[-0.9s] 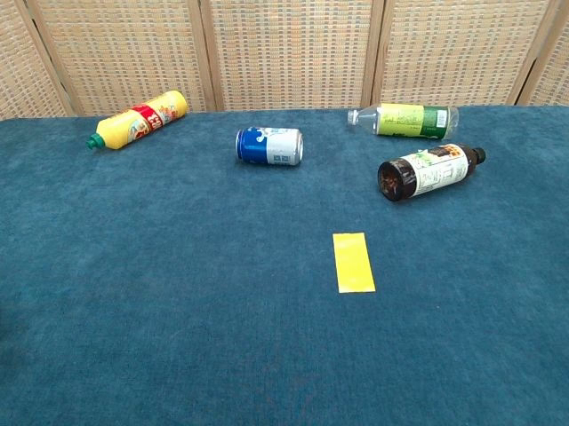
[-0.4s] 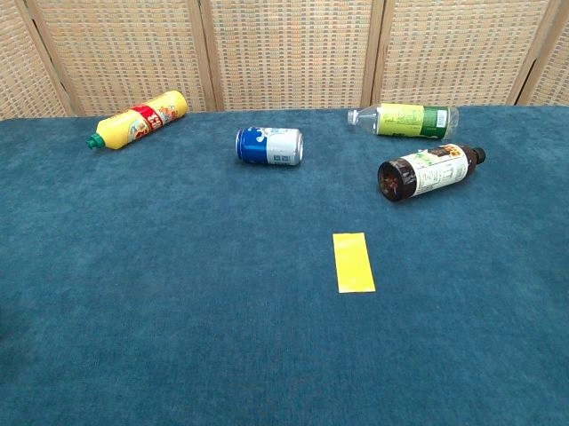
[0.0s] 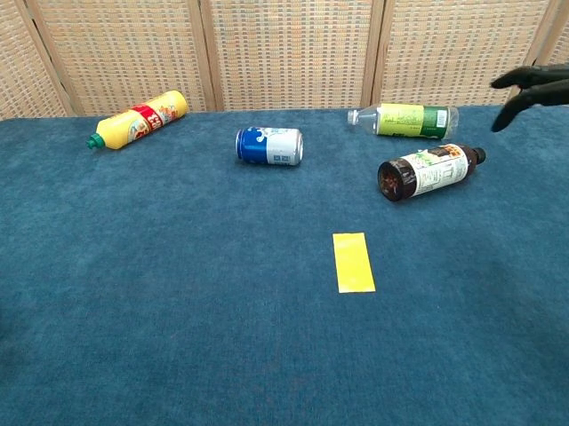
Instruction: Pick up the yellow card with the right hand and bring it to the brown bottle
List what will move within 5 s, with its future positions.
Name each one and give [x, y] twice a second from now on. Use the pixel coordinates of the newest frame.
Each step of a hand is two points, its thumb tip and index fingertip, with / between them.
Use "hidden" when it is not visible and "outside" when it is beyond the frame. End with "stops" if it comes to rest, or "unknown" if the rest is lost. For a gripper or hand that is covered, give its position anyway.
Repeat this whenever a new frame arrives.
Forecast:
right robot hand: [567, 164]/[494, 130] [413, 229]/[366, 189] [367, 284]/[335, 248] [363, 293]/[335, 259] [358, 298]/[335, 267] [352, 245]/[337, 226] [359, 276]/[339, 257] [356, 290]/[340, 273] [363, 278]/[345, 258] [360, 269]/[351, 261] [355, 258]/[351, 254]

